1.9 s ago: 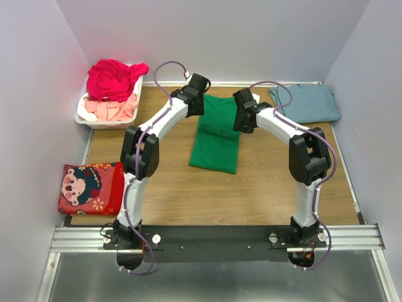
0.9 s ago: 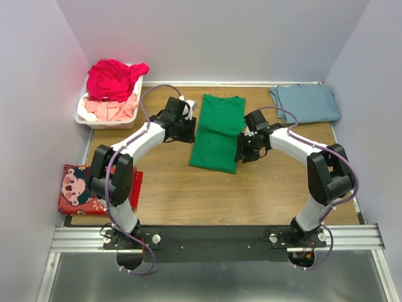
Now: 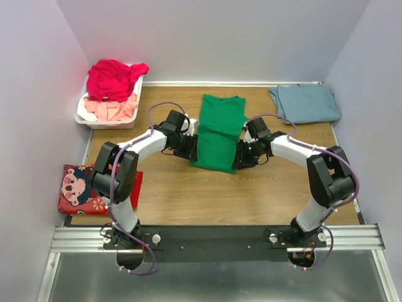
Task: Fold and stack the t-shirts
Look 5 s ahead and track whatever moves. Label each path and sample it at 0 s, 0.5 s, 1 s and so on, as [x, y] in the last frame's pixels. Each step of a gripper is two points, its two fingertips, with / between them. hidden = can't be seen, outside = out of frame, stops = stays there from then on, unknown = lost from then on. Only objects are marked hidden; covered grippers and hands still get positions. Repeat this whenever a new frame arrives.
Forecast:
green t-shirt: [218, 133] [218, 133] [217, 137] [217, 143] [217, 140] [217, 134] [218, 128] [214, 119] [216, 114] stops
robot's left gripper: [191, 158]/[197, 160] [191, 162]/[197, 163] [192, 166]/[192, 166] [196, 177]/[196, 177] [198, 154]/[198, 154] [200, 133]/[200, 133] [200, 130]/[200, 130] [193, 108]/[193, 108] [199, 102]/[199, 102] [196, 97]/[204, 97] [192, 85]/[200, 84]
robot's right gripper: [232, 167]/[237, 168] [232, 168]/[236, 169] [234, 172]/[234, 172] [239, 176]/[239, 176] [240, 159]/[240, 159] [243, 133]/[243, 133] [239, 114]/[239, 114] [234, 102]/[234, 102] [236, 101]/[236, 101] [238, 102]/[241, 103] [242, 101]/[245, 102]

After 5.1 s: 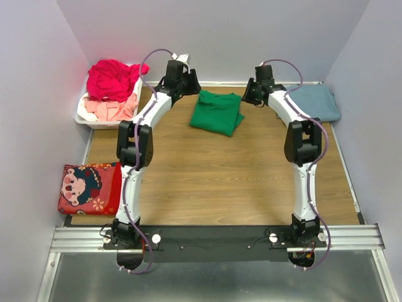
green t-shirt: [217, 113] [217, 113] [217, 113] [223, 134] [233, 150] stops
robot's left gripper: [191, 89]/[200, 88] [195, 106]/[203, 107] [197, 110]/[204, 111] [195, 108]/[202, 109] [195, 105]/[202, 107] [209, 128]/[215, 131] [216, 137]/[221, 140] [213, 135]/[219, 137] [212, 130]/[218, 132] [215, 129]/[220, 131] [216, 132]/[216, 132]
robot's right gripper: [241, 100]/[245, 102] [219, 110]/[223, 111] [216, 121]/[220, 122] [223, 143]/[226, 143] [237, 154]/[241, 154] [239, 132]/[243, 132] [247, 138]/[251, 139] [255, 139]/[259, 140] [258, 137]/[262, 138] [256, 139]/[259, 140] [254, 140]/[254, 140]

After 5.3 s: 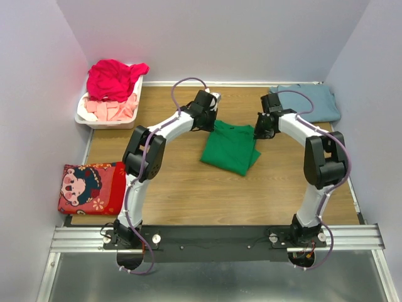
green t-shirt: [231, 147] [230, 140] [231, 137] [231, 137] [231, 137] [231, 137] [229, 135] [230, 131] [242, 121] [266, 106] [286, 96]
robot's left gripper: [213, 129]/[213, 129] [216, 115]/[216, 115] [216, 119]/[223, 121] [206, 102]/[215, 103] [197, 98]/[207, 99] [185, 96]/[195, 97] [179, 95]/[189, 95] [176, 93]/[186, 92] stops
robot's right gripper: [256, 138]/[256, 138] [260, 130]/[260, 130] [259, 134]/[259, 134] [258, 127]/[268, 130] [251, 134]/[263, 141] [245, 142]/[256, 150] [242, 135]/[249, 140] [244, 136]/[244, 136] [257, 116]/[257, 116] [278, 96]/[278, 96] [300, 84]/[300, 84]

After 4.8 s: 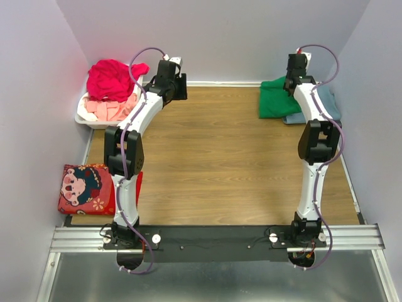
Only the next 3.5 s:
green t-shirt: [281, 99] [294, 95] [306, 96] [307, 99] stops
robot's left gripper: [176, 94]/[186, 94] [177, 94]/[186, 95] [177, 94]/[186, 94] [177, 96]/[186, 96] [178, 94]/[189, 94] [179, 94]/[191, 95] [178, 91]/[197, 93] [176, 94]/[195, 97]
robot's right gripper: [292, 88]/[292, 88] [310, 85]/[310, 85] [319, 94]/[319, 94] [313, 88]/[325, 93] [322, 69]/[335, 76] [270, 93]/[283, 96] [249, 115]/[262, 117] [233, 118]/[246, 119]

